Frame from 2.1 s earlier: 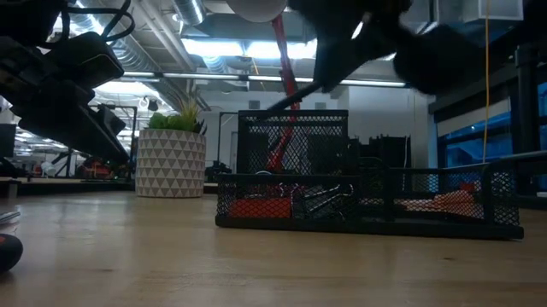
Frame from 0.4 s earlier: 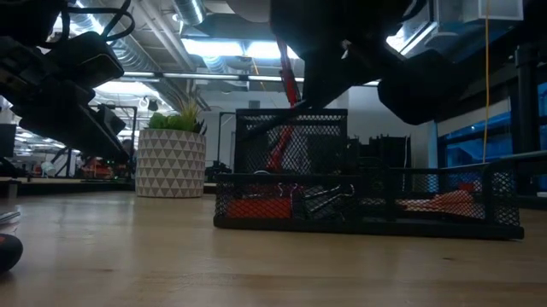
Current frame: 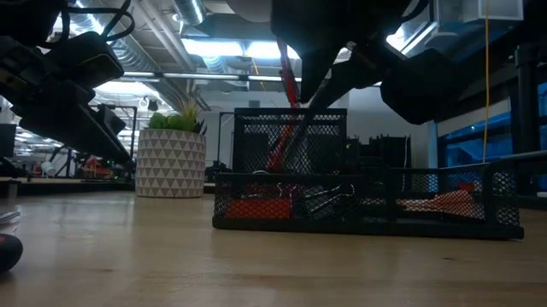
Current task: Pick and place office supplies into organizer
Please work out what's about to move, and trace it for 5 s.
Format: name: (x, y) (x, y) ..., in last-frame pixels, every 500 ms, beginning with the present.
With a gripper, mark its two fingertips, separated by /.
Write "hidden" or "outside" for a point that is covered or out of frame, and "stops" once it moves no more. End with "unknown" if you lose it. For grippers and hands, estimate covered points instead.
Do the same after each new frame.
black pen: (306, 122) (301, 139) (307, 143) stops
robot's left gripper: (127, 159)/(120, 155) (127, 159)/(120, 155) (128, 159)/(120, 155) (127, 159)/(120, 155) (127, 160)/(120, 155) (127, 160)/(119, 156) (127, 160)/(120, 156) (138, 157)/(133, 154) (141, 155)/(135, 153) stops
robot's right gripper: (317, 118)/(307, 108) (318, 119)/(306, 107) (324, 124)/(311, 112) (316, 90)/(297, 74) (349, 34)/(326, 32) outside (400, 47)/(384, 50) (398, 146)/(386, 143) (391, 161)/(384, 162) (391, 175)/(383, 175) (388, 200)/(379, 199)

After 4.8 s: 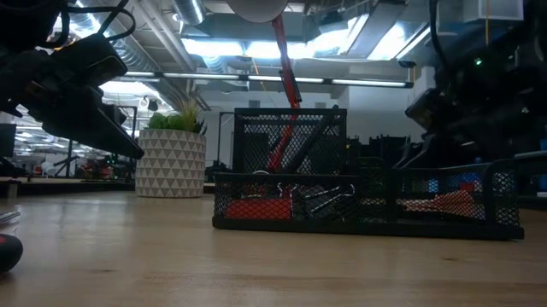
black marker: hidden hidden hidden hidden hidden hidden hidden hidden (374, 154) (325, 103) (296, 108)
robot's right gripper: (388, 185)/(379, 186) (392, 214)/(382, 212) (392, 220)/(381, 216) (395, 226)/(383, 221) (396, 231)/(388, 227) (390, 227)/(387, 225) (385, 219)/(382, 218) (380, 210)/(377, 209) (365, 178)/(363, 178) (348, 120)/(347, 121) (324, 120)/(323, 120)

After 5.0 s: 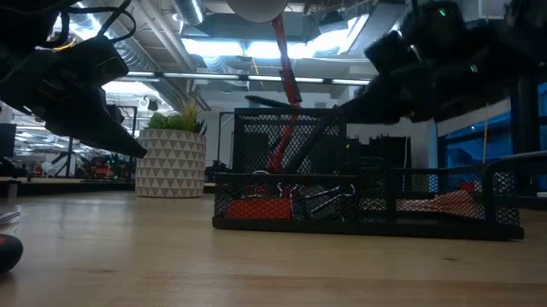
black marker: (296, 108) (302, 67) (308, 26) (308, 60) (304, 104) (302, 121) (301, 132) (300, 138) stops
robot's right gripper: (324, 120)/(323, 120) (340, 87)/(338, 85) (351, 21)/(347, 19) (358, 45)/(352, 43) (355, 76)/(348, 74) (350, 113)/(343, 110) (354, 120)/(341, 114) (371, 120)/(351, 112) (415, 53)/(400, 54) (483, 44)/(461, 58) (538, 142)/(516, 147)

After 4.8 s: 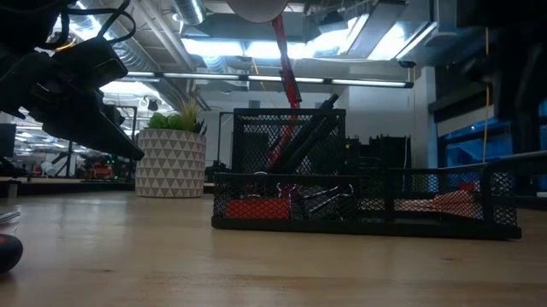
robot's right gripper: (524, 116)/(501, 124) outside outside outside outside outside outside outside outside outside outside

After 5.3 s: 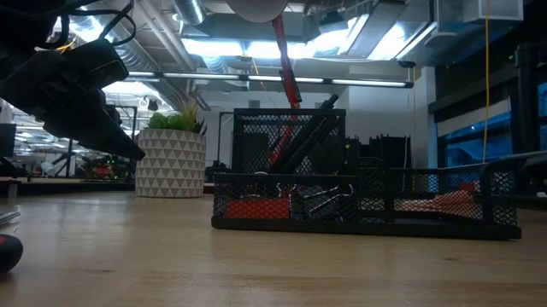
black pen: hidden hidden hidden hidden hidden hidden hidden hidden hidden (252, 4) (232, 6)
robot's left gripper: (144, 156)/(140, 153) (147, 154)/(144, 152) (146, 155)/(144, 152) (146, 155)/(144, 152) (146, 155)/(144, 152) (146, 155)/(144, 152) (146, 153)/(143, 150) (179, 64)/(170, 54) (191, 25)/(178, 16) (209, 14)/(193, 2) (217, 0)/outside
robot's right gripper: outside outside outside outside outside outside outside outside outside (239, 13)/(240, 13) (230, 16)/(231, 16)

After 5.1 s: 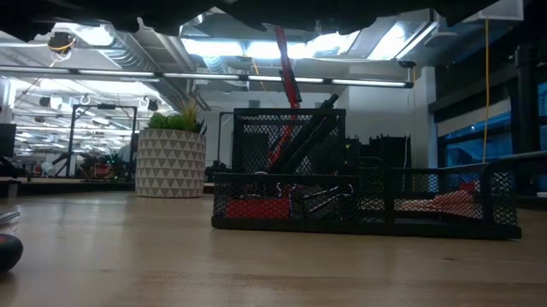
black marker: (300, 138) (300, 138) (300, 138) (300, 138) (300, 138) (300, 138) (300, 138) (292, 133) (287, 130) (291, 132) (291, 132)
black pen: (227, 7) (227, 7) (227, 7) (226, 7) (231, 17) (247, 49) (270, 78) (274, 106) (270, 118) (264, 134) (264, 134)
robot's left gripper: outside outside outside outside (220, 2)/outside (242, 31)/(240, 29) (263, 52)/(261, 50) (284, 101)/(283, 99) (282, 120)/(280, 117) (284, 120)/(281, 116) (285, 67)/(282, 60)
robot's right gripper: (230, 16)/(231, 16) (230, 16)/(231, 16) (230, 13)/(231, 14) (231, 6)/(238, 10) outside (313, 6)/(320, 3) (317, 20)/(324, 15) (320, 27)/(325, 20) (322, 32)/(327, 24) (324, 37)/(328, 28) (325, 39)/(329, 30)

